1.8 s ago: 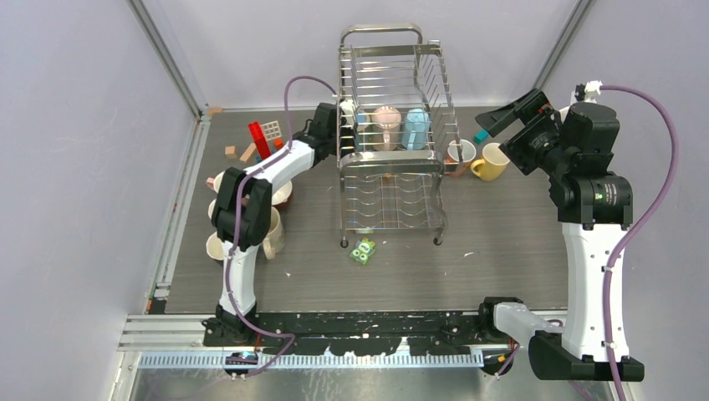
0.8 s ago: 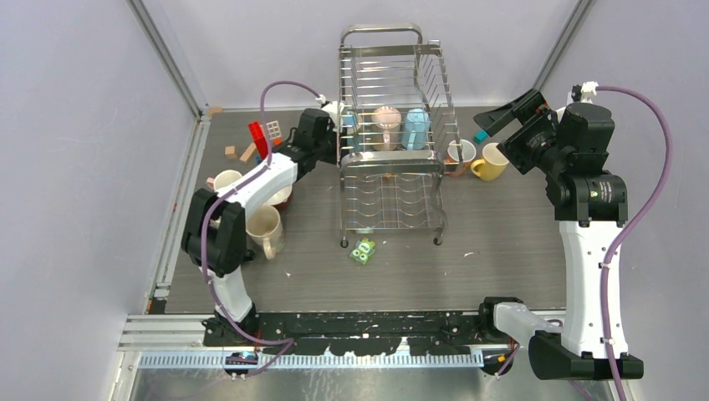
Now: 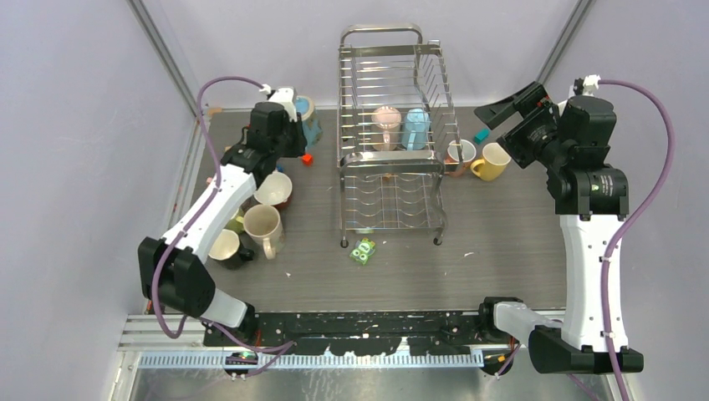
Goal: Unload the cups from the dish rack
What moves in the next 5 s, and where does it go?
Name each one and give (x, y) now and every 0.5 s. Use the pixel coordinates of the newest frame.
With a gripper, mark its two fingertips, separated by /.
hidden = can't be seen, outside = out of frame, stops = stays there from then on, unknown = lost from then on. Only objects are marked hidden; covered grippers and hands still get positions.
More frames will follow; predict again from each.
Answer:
blue butterfly mug with orange interior: (306, 120) (293, 79) (325, 62) (368, 50) (387, 42) (398, 37) (403, 37) (406, 36) (414, 35) (453, 48) (510, 71)
robot's left gripper: (300, 141)/(306, 141) (289, 104)/(295, 104) (308, 61)/(315, 62) (361, 73)/(367, 74) (380, 69)/(384, 68) (395, 61)/(398, 59) (402, 64)/(404, 62) (400, 69)/(406, 62) (387, 65)/(400, 57) (359, 78)/(377, 79) (333, 121)/(356, 128)
robot's right gripper: (479, 110)/(499, 137) (473, 83)/(493, 110) (448, 60)/(468, 82) (423, 49)/(434, 65) (413, 40)/(415, 55) (422, 34)/(413, 43) (415, 33)/(409, 39) (409, 38)/(408, 40) (417, 22)/(418, 24) (451, 37)/(454, 39) (514, 55)/(518, 59)

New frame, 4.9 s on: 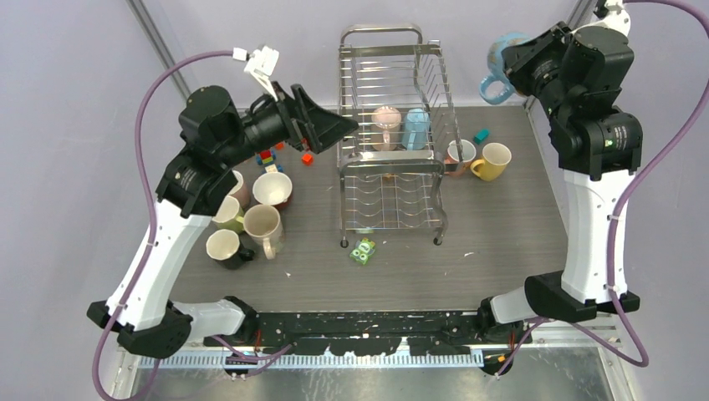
blue butterfly mug with orange interior: (508, 65) (517, 106) (526, 147) (532, 182) (525, 190) stops
robot's left gripper: (335, 115)/(358, 122) (331, 150)/(354, 159) (337, 167)/(358, 176) (338, 168)/(358, 178) (332, 172)/(352, 184) (329, 177)/(351, 187) (328, 176)/(350, 186) (315, 172)/(341, 180) (299, 160)/(327, 160) (307, 134)/(329, 120) (314, 132)/(335, 116)
robot's right gripper: (508, 51)/(512, 54) (537, 111)/(541, 115) (533, 157)/(536, 160) (523, 169)/(526, 172) (515, 177)/(518, 180) (515, 178)/(518, 182) (512, 174)/(523, 186) (515, 154)/(538, 178) (510, 134)/(536, 160) (506, 120)/(532, 149) (500, 110)/(525, 139)

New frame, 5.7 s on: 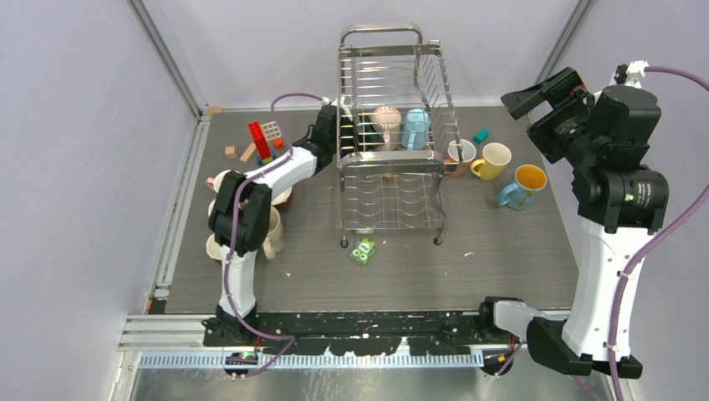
pale pink mug: (385, 126) (387, 126) (389, 126) (388, 126) (387, 126) (385, 126) (384, 126) (384, 126) (383, 126) (378, 127) (365, 131)
robot's left gripper: (362, 147)/(382, 141) (368, 147)/(387, 143) (370, 147)/(389, 143) (375, 150)/(395, 147) (378, 149)/(398, 146) (374, 149)/(387, 147) (367, 146)/(380, 145) (366, 150)/(379, 151) (369, 147)/(376, 148) (369, 149)/(374, 150) (357, 158)/(362, 159)
robot's right gripper: (506, 97)/(530, 128) (502, 98)/(525, 128) (494, 103)/(517, 133) (490, 104)/(513, 134) (489, 106)/(512, 135) (488, 107)/(511, 136) stops

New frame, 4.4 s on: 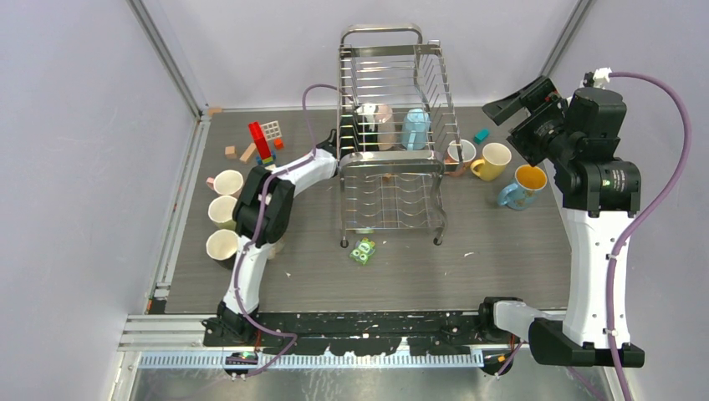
pale pink mug: (381, 126) (369, 130) (353, 131) (328, 129) (303, 127) (286, 81) (307, 43) (371, 48) (391, 47) (399, 42) (407, 37)
robot's left gripper: (371, 148)/(376, 149) (359, 157)/(364, 157) (352, 163)/(357, 164) (335, 152)/(340, 152) (299, 153)/(305, 153) (283, 117)/(290, 116) (301, 74)/(307, 74) (372, 84)/(377, 83) (391, 76)/(395, 74) (405, 79)/(409, 77) (411, 75)/(414, 72)
robot's right gripper: (486, 107)/(509, 136) (484, 108)/(507, 137) (482, 110)/(504, 138) (482, 109)/(504, 136) (477, 107)/(501, 133) (470, 95)/(493, 119) (444, 75)/(464, 98) (424, 56)/(438, 78) (420, 46)/(427, 67) (415, 36)/(414, 52) (412, 36)/(412, 39)

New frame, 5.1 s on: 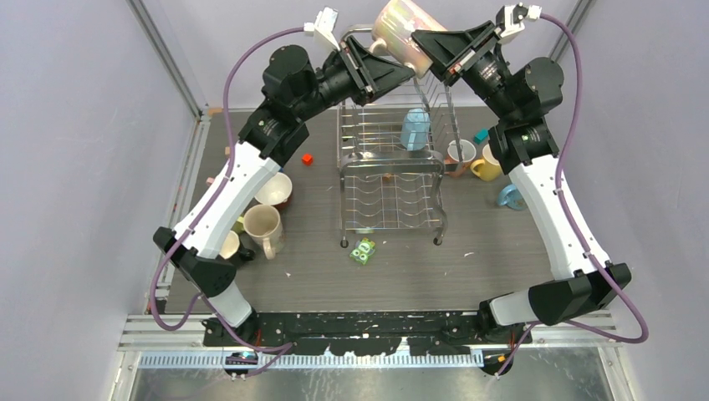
pale pink mug: (409, 35) (420, 47) (457, 56) (493, 66) (501, 120) (508, 175) (495, 189) (480, 190) (477, 192) (474, 196) (472, 195)
robot's left gripper: (411, 76)/(414, 72) (396, 84)/(414, 75) (377, 82)/(398, 82) (361, 83)/(384, 88) (357, 101)/(382, 107) (336, 124)/(363, 134) (310, 137)/(339, 146) (304, 147)/(333, 153) (300, 151)/(327, 152) stops
robot's right gripper: (412, 35)/(411, 38) (407, 34)/(407, 37) (431, 40)/(433, 43) (492, 51)/(495, 55) (514, 96)/(519, 99) (501, 156)/(505, 158) (478, 171)/(481, 173) (469, 178)/(473, 180) (465, 182)/(468, 184) (460, 186)/(466, 189) (459, 171)/(473, 179)

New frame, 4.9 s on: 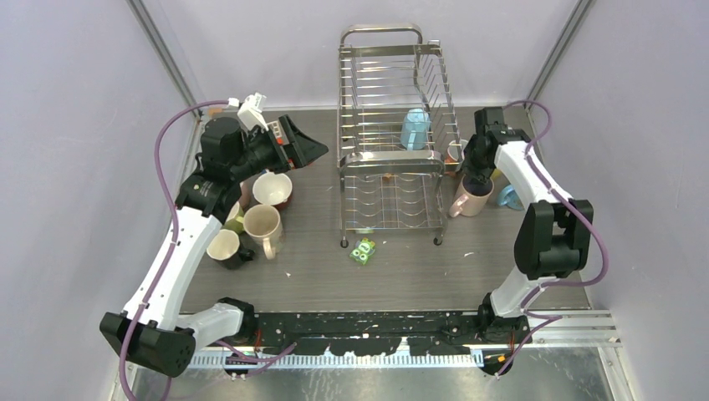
robot's right gripper: (458, 175)/(472, 182) (450, 146)/(467, 158) (419, 137)/(434, 148) (407, 138)/(422, 148) (407, 142)/(419, 150) (415, 144)/(424, 149) (415, 146)/(424, 150) (417, 147)/(427, 151) (416, 149)/(422, 150) (418, 154)/(424, 156) (426, 143)/(431, 146)

